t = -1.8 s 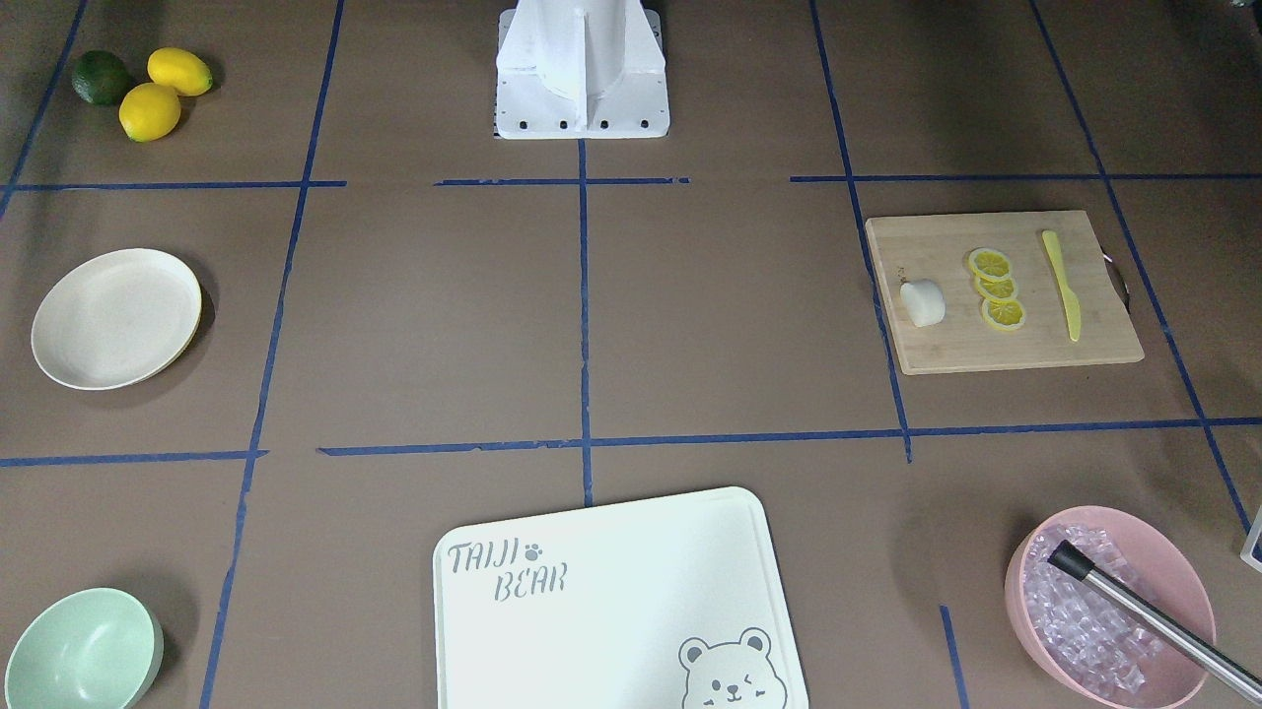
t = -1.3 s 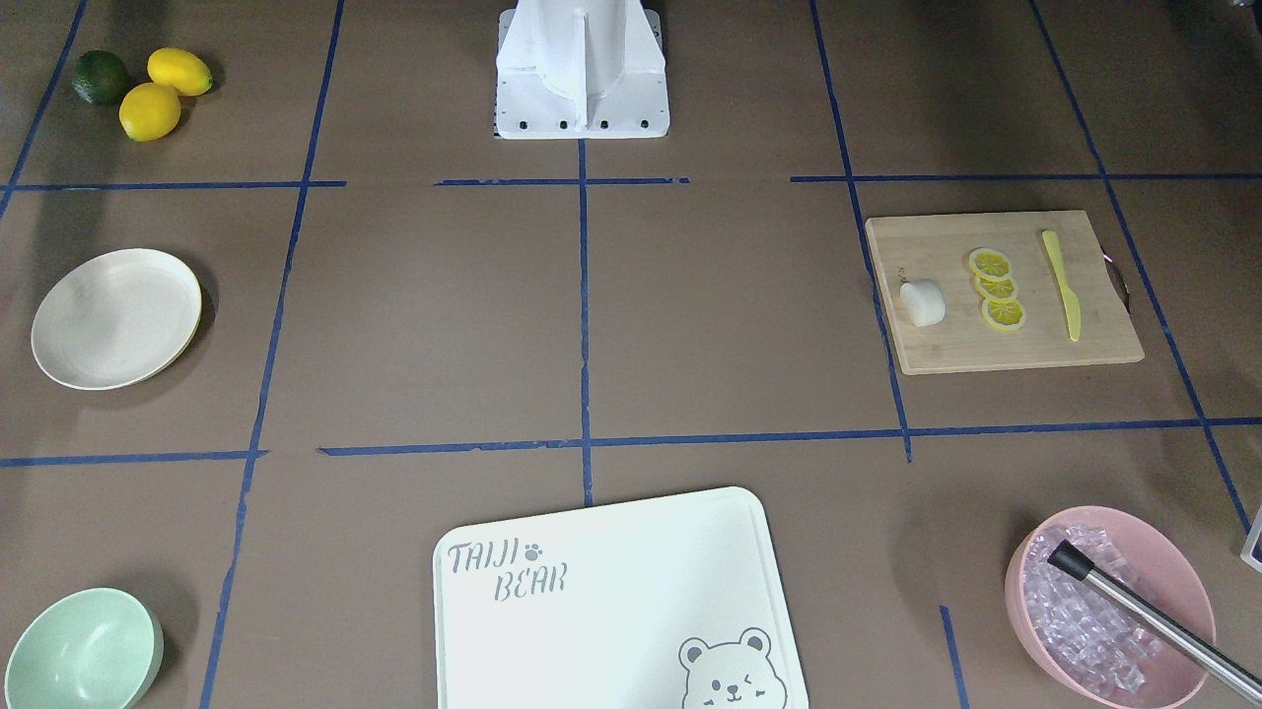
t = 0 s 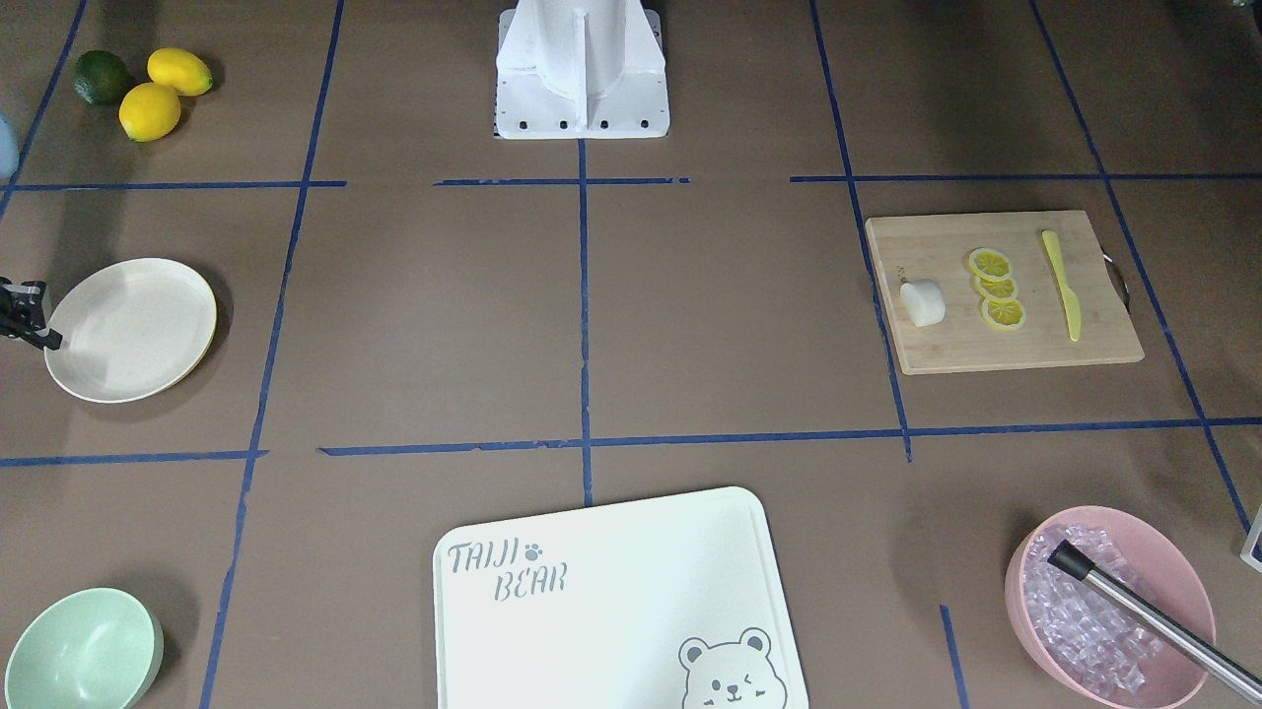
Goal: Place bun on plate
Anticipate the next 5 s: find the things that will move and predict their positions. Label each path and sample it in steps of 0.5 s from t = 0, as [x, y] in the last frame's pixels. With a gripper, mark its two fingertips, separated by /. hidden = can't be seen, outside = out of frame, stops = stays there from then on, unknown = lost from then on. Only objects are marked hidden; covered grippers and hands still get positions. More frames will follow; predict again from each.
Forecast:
round white plate: [130, 329] [273, 322] [417, 315] [521, 311] [584, 311] [597, 313] stops
robot's left gripper: outside outside outside outside outside outside outside outside outside outside outside/[1260, 278]
robot's right gripper: [60, 343]/[56, 344] [124, 335]/[120, 336] [314, 319]/[311, 319] [475, 307]/[472, 307] [524, 305]/[521, 306] [531, 310]/[494, 311] [444, 329]/[371, 328] [248, 348]/[160, 362] outside outside outside

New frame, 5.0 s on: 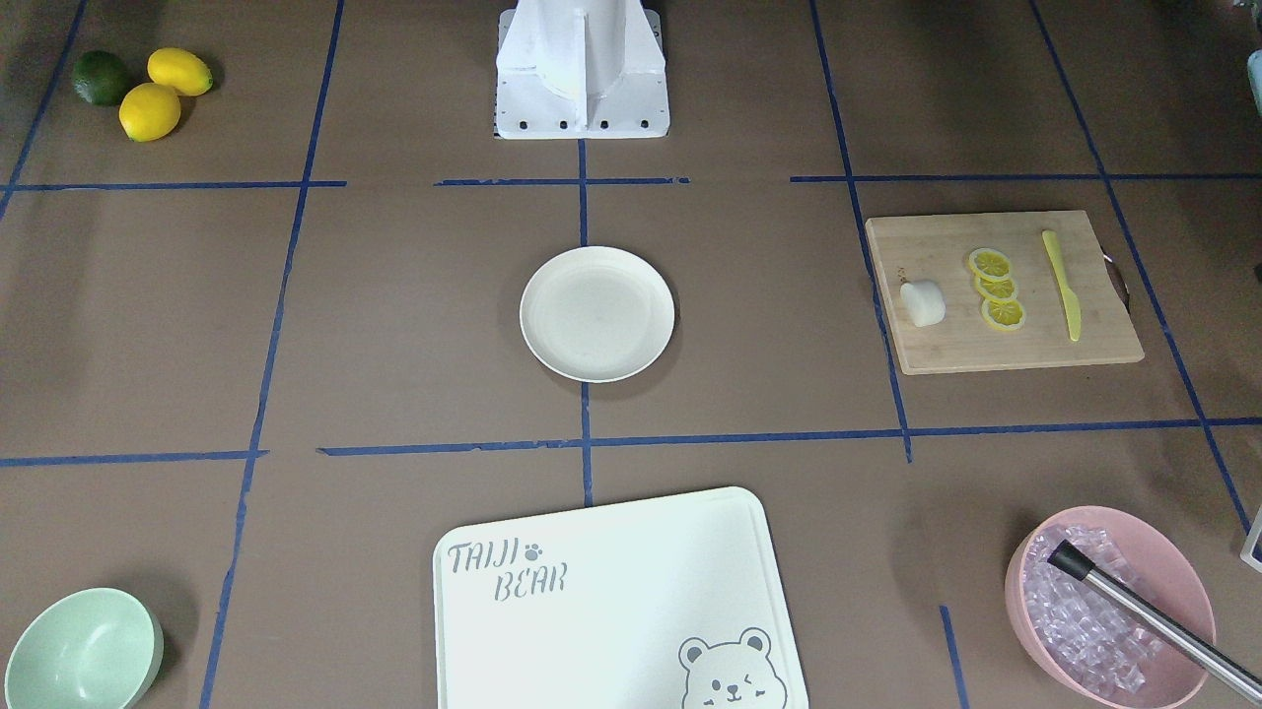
small white bun: [921, 301] [921, 301] [921, 301] [921, 301] [912, 301] [829, 301] [746, 301] [665, 301] [643, 303] [620, 305] [598, 307]
robot's left gripper: outside/[1259, 279] [1229, 327]/[1153, 306] [1066, 323]/[999, 315] [992, 310]/[929, 311] [953, 307]/[903, 310] [928, 310]/[913, 311] [845, 301]/[833, 303] [673, 304]/[661, 308] [612, 311]/[597, 316] [625, 297]/[573, 313] [697, 288]/[629, 294]

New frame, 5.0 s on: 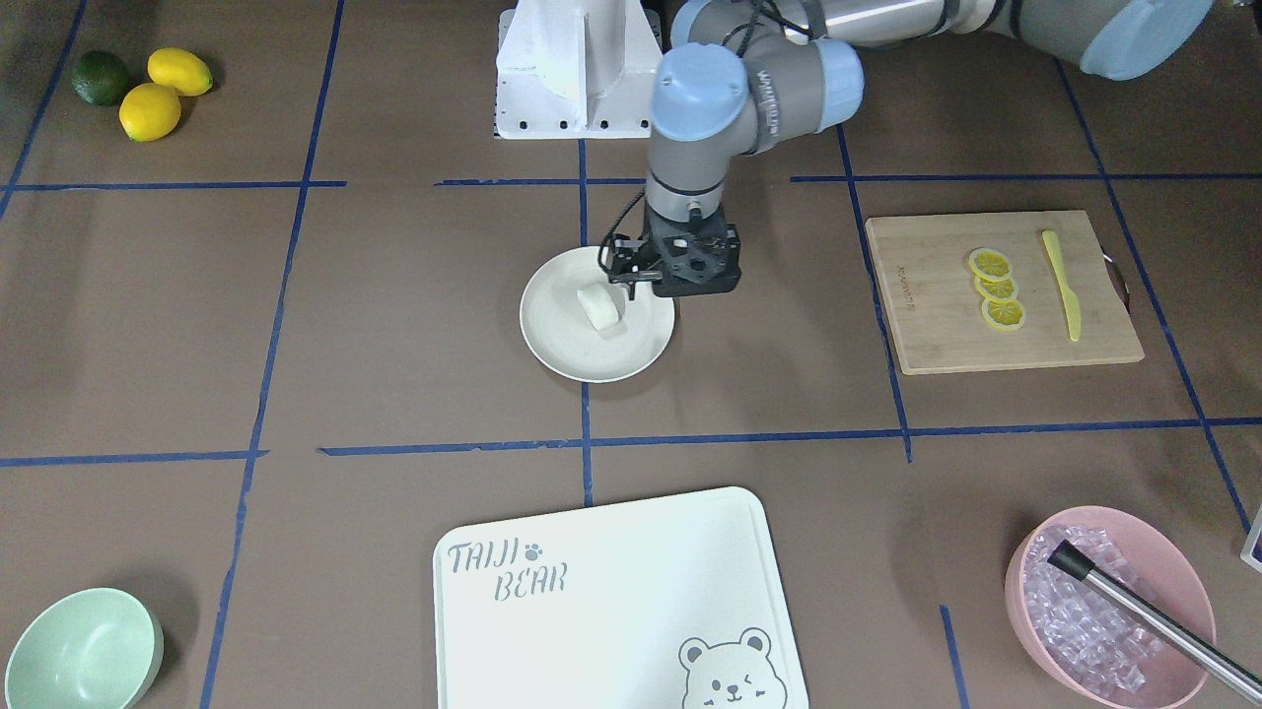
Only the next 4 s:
robot's left gripper: [700, 288]/[632, 294] [911, 301]/[838, 286] [1198, 319]/[1117, 297] outside outside outside outside stops

